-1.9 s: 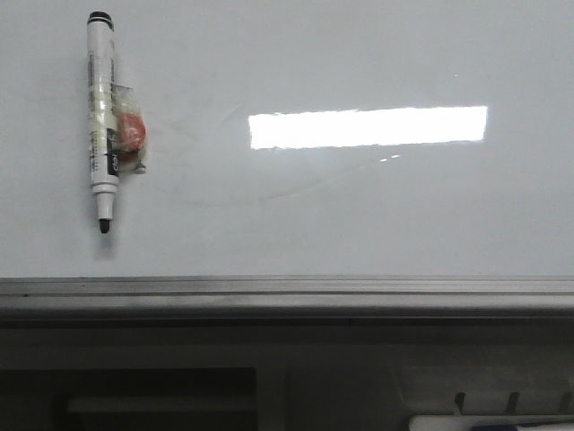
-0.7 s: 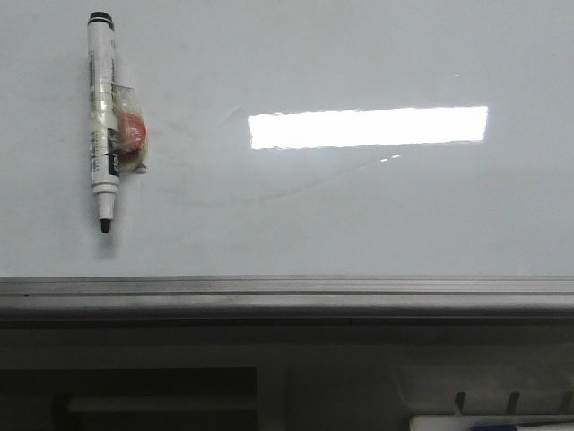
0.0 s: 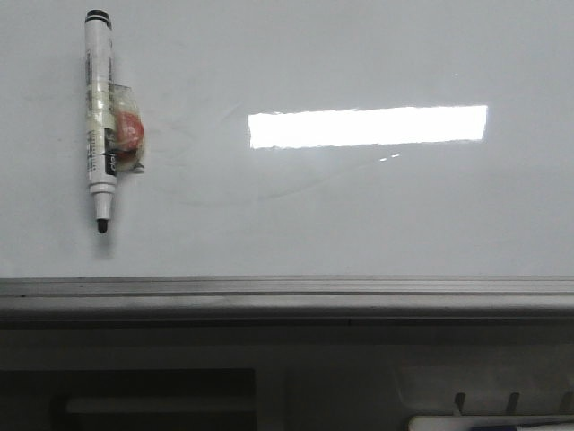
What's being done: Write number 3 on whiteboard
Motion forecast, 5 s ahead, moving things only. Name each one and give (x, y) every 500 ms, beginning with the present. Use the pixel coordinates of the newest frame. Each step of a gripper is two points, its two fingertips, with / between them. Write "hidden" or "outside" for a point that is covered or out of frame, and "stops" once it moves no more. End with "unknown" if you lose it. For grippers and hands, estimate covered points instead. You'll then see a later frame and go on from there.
white marker with taped red magnet: (106, 123) (106, 123) (106, 123) (106, 123) (106, 123) (106, 123) (117, 123) (132, 119) (167, 121) (195, 133) (203, 144)
left gripper: outside outside outside outside (76, 94)/(11, 59) (136, 134)/(67, 88) (150, 164)/(99, 115) (140, 182)/(109, 150) (146, 204)/(123, 168) (152, 224)/(134, 175) (159, 234)/(143, 182)
right gripper: outside outside outside outside outside outside outside outside (509, 187)/(523, 110) (358, 180)/(379, 119) (202, 184)/(223, 139)

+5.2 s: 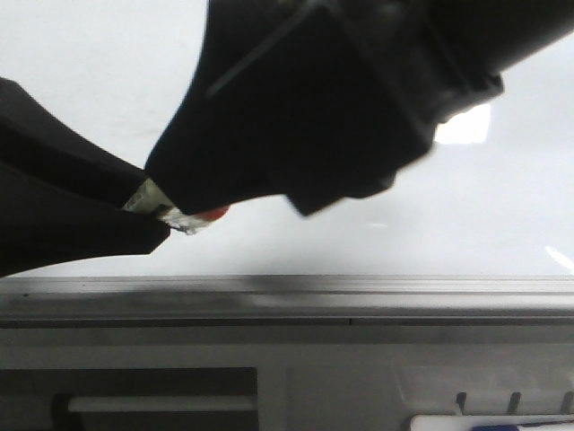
white marker with taped red magnet: (205, 147) (206, 151) (222, 56) (245, 30) (280, 30) (288, 45) (274, 91) (250, 103) (224, 84) (204, 86) (183, 89)
left gripper: (163, 237)/(147, 185) (165, 249)/(154, 177) (108, 184)/(79, 103) (84, 162)/(48, 79) (82, 162)/(47, 85) (82, 161)/(48, 86) (82, 161)/(48, 86) (87, 158)/(53, 81) (109, 162)/(75, 90) (135, 175)/(102, 115) (161, 187)/(129, 139)
right gripper: (165, 189)/(184, 148) (194, 180)/(205, 144) outside (283, 11)/(274, 0) outside (299, 38)/(287, 20) (285, 76)/(272, 56) (260, 90)/(246, 66) (232, 68)/(225, 42) (202, 71)/(208, 45) (173, 74)/(191, 48)

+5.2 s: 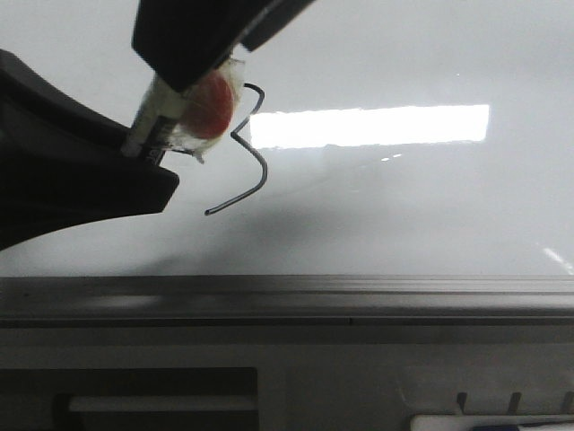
white marker with taped red magnet: (175, 90) (104, 119) (92, 144) (98, 146) stops
left gripper: (171, 192)/(140, 149) (124, 209)/(81, 149) (120, 223)/(75, 141) outside outside outside outside outside outside outside outside

